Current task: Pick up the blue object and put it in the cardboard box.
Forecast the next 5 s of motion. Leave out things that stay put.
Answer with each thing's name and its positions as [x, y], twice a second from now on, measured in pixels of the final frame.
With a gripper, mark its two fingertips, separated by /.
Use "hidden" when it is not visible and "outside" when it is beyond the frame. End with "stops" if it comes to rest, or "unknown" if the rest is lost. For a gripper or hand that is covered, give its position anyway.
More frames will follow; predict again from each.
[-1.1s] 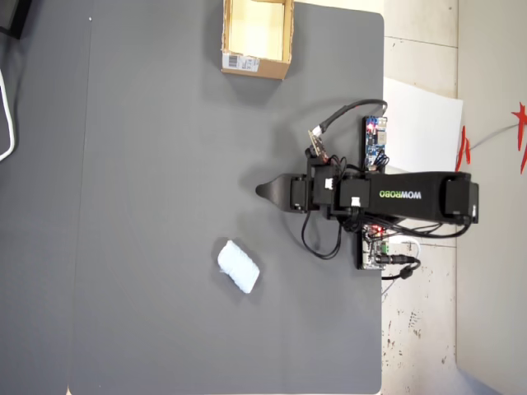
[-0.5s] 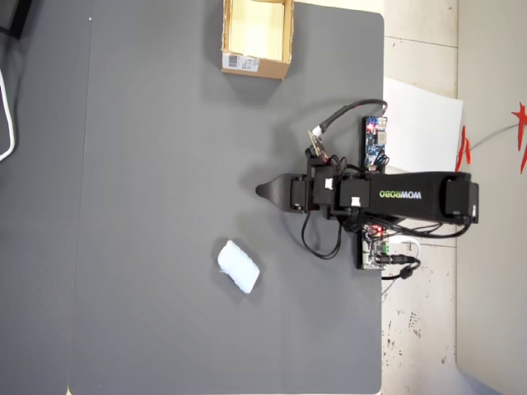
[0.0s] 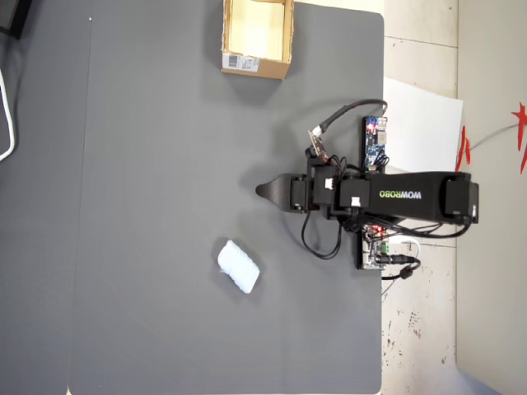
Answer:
light blue sponge: [239, 267] [239, 267] [239, 267] [239, 267] [239, 267] [239, 267] [239, 267] [238, 264] [236, 252] [235, 240] [238, 175]
black robot gripper: [256, 191]/[259, 191] [256, 191]/[259, 191] [256, 191]/[259, 191] [256, 195]/[259, 195] [258, 221]/[260, 220] [264, 257]/[267, 255] [254, 273]/[262, 268] [234, 288]/[254, 275] [233, 276]/[247, 267] [232, 263]/[241, 258] [231, 193]/[237, 195]

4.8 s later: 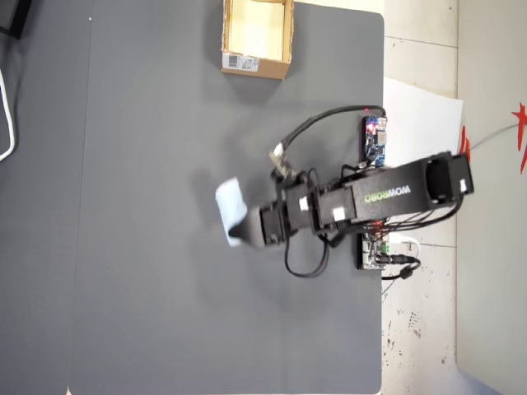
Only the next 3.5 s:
light blue sponge: [234, 211] [247, 120] [260, 43] [255, 30] [249, 17] [246, 9] stops
black robot gripper: [229, 234]/[236, 233] [237, 132]/[240, 139] [247, 44]/[250, 61] [241, 36]/[246, 60] [235, 28]/[243, 59] [235, 57]/[243, 86] [244, 143]/[250, 155] [249, 195]/[254, 196]

